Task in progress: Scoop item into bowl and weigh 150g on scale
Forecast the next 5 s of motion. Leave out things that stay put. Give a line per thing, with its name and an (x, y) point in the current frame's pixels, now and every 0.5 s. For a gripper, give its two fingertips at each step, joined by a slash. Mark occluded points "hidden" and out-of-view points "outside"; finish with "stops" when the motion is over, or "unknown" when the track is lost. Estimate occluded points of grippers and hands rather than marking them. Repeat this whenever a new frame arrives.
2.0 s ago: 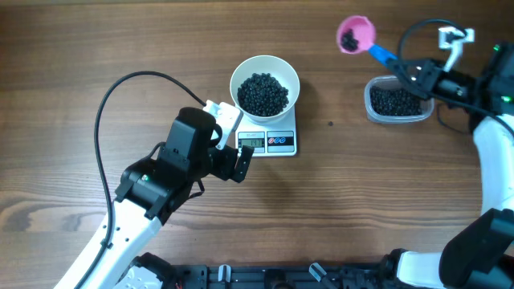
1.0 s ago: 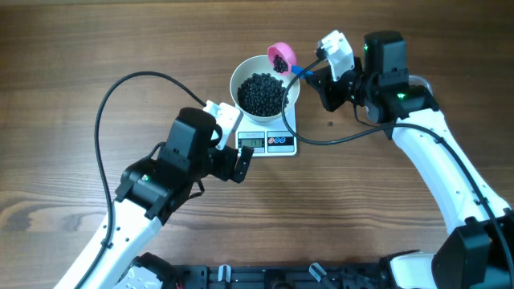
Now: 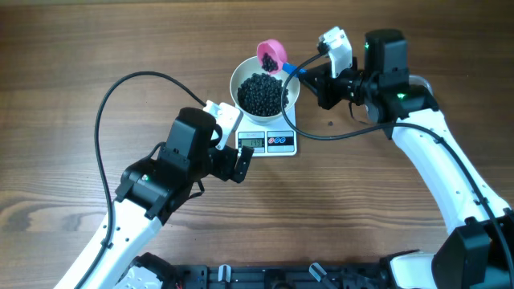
pink scoop with blue handle: (278, 59) (276, 62) (275, 61) (288, 56) (371, 51) (405, 80) (408, 103) stops
right gripper: (296, 75)/(300, 70) (294, 77)/(298, 73) (293, 77)/(297, 72) (306, 73)/(310, 68) (384, 71)/(389, 65) (416, 94)/(421, 88) (418, 114)/(431, 100) (430, 122)/(449, 99) (417, 139)/(452, 132) (395, 148)/(441, 150) (384, 148)/(429, 146)

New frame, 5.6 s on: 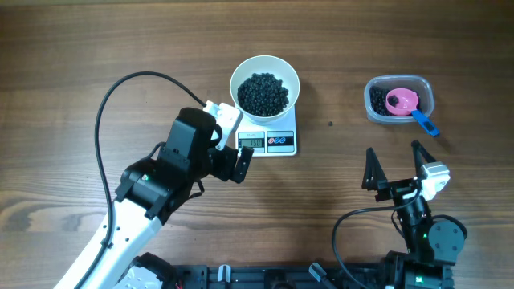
left gripper: (207, 128)/(248, 148) (207, 128)/(248, 148) (207, 128)/(248, 148) (205, 131)/(247, 151) (200, 138)/(244, 159) (146, 147)/(210, 157) (129, 154)/(185, 156) (128, 158)/(173, 154) (132, 154)/(175, 150) stops

